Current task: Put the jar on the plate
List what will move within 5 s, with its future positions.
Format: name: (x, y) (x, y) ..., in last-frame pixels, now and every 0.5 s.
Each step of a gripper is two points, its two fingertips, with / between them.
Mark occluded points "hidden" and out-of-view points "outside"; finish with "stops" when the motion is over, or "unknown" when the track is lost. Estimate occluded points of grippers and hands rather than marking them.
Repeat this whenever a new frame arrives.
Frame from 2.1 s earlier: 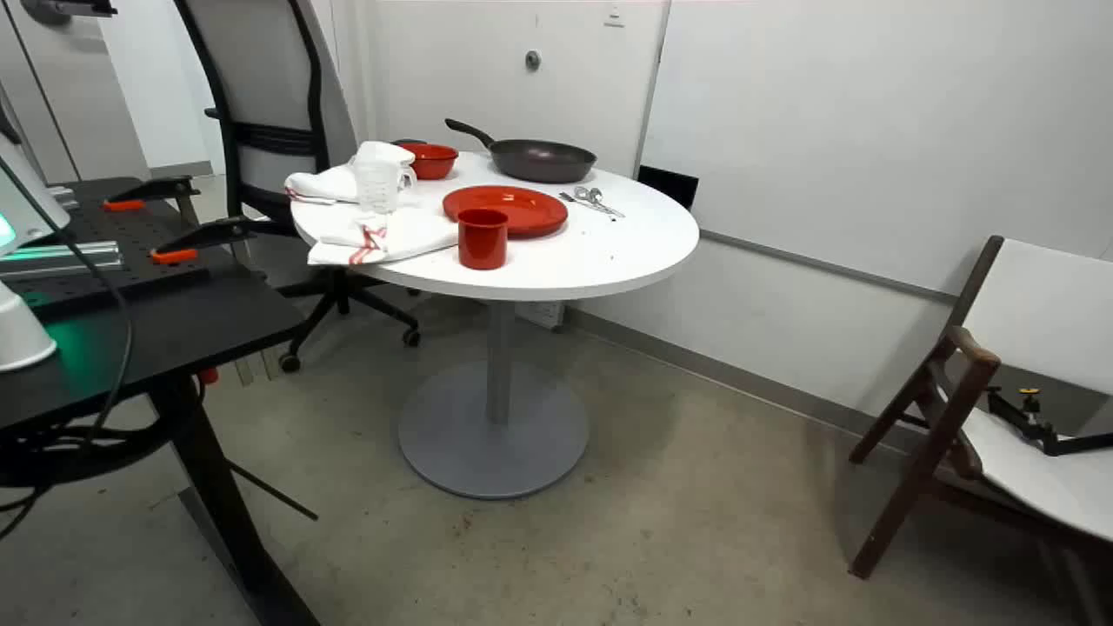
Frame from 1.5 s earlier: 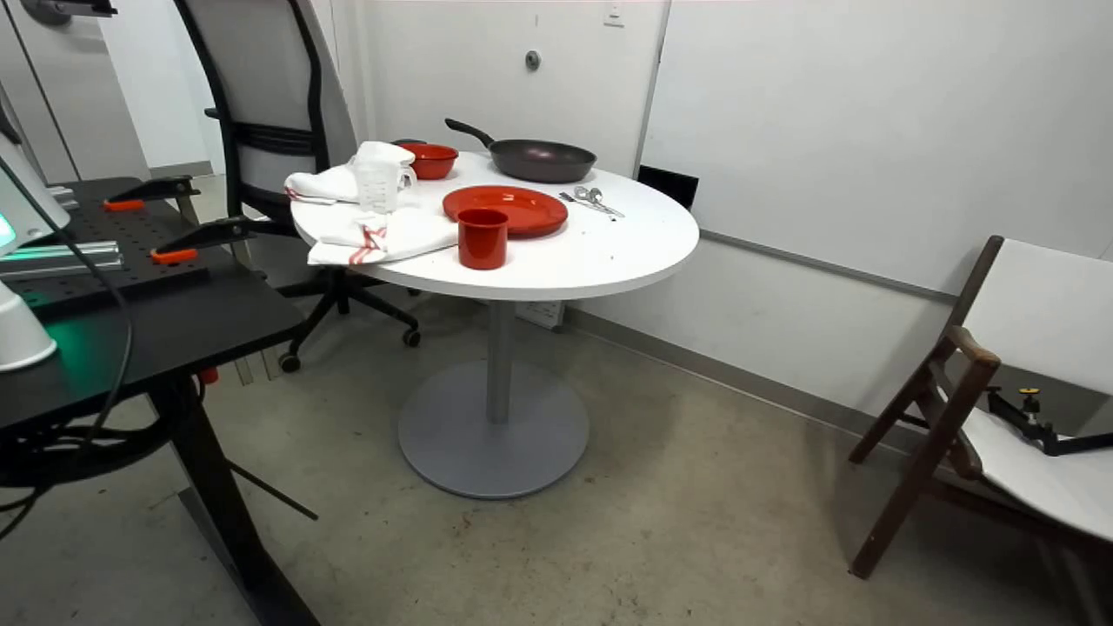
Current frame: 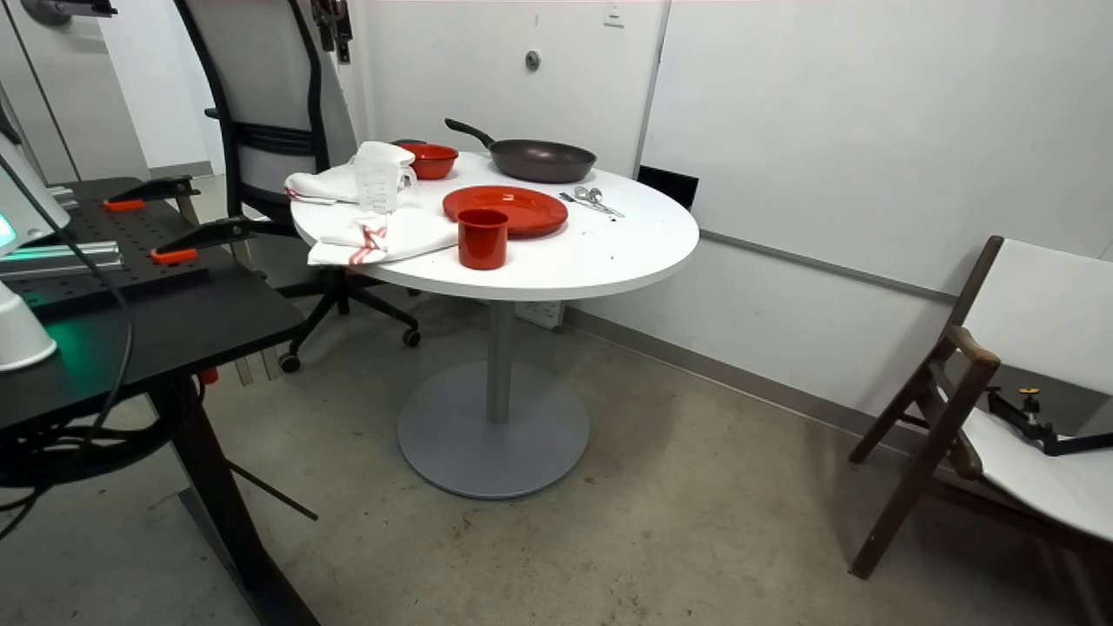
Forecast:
clear plastic measuring jar: (381, 186) (381, 186) (381, 186) (381, 186) (381, 186) (381, 186) (381, 186) (382, 186) (383, 184) (395, 175) (417, 159)
gripper: (343, 64)/(328, 52) (370, 90)/(352, 77) (367, 105)/(348, 95) (364, 118)/(343, 106) (353, 146)/(335, 133) (351, 157)/(332, 144) (371, 161)/(352, 147) (378, 174)/(360, 159) (376, 182)/(368, 174) (377, 174)/(375, 172) (378, 169)/(377, 167)

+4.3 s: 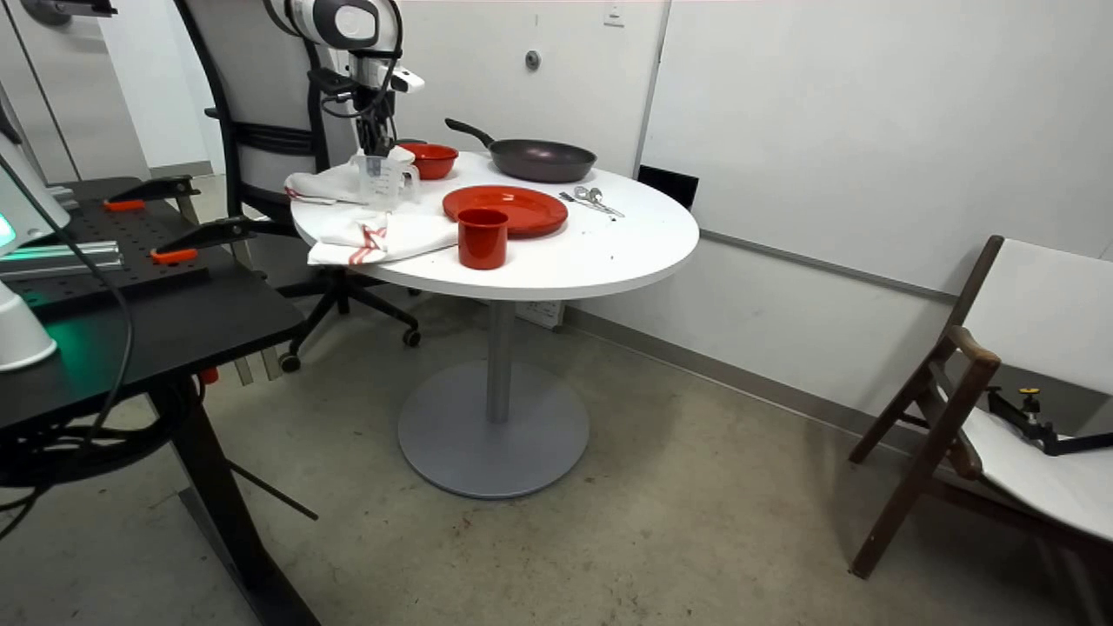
clear plastic measuring jar: (384, 183) (407, 166) (429, 150) (452, 137) (471, 147) (484, 164) (492, 177) (498, 188) stops
gripper: (375, 179)/(371, 176) (377, 172)/(375, 171) (395, 151)/(394, 150) (447, 121)/(446, 119) (467, 129)/(466, 128) (478, 155)/(476, 153) (490, 166)/(489, 165) (492, 181)/(491, 180) (497, 183)/(496, 182) (505, 181)/(497, 172) (505, 158)/(491, 143)

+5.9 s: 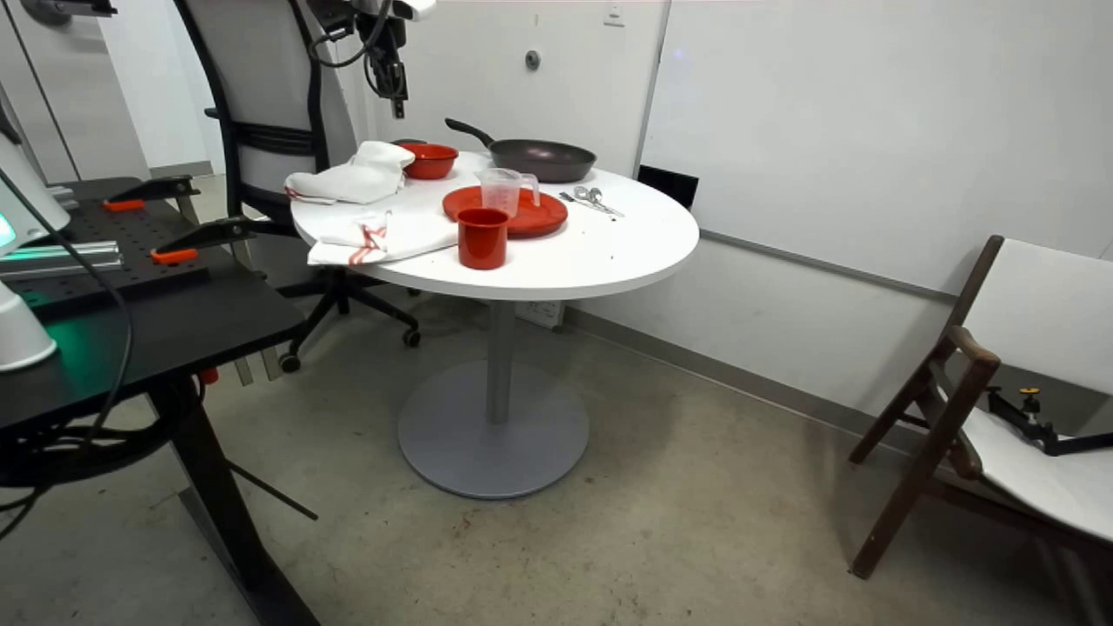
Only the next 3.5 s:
gripper: (398, 120)/(383, 99) (361, 119)/(349, 95) (349, 128)/(343, 102) (357, 168)/(359, 143) (389, 199)/(395, 178) (407, 189)/(407, 167) (412, 184)/(404, 162) (409, 199)/(400, 177)

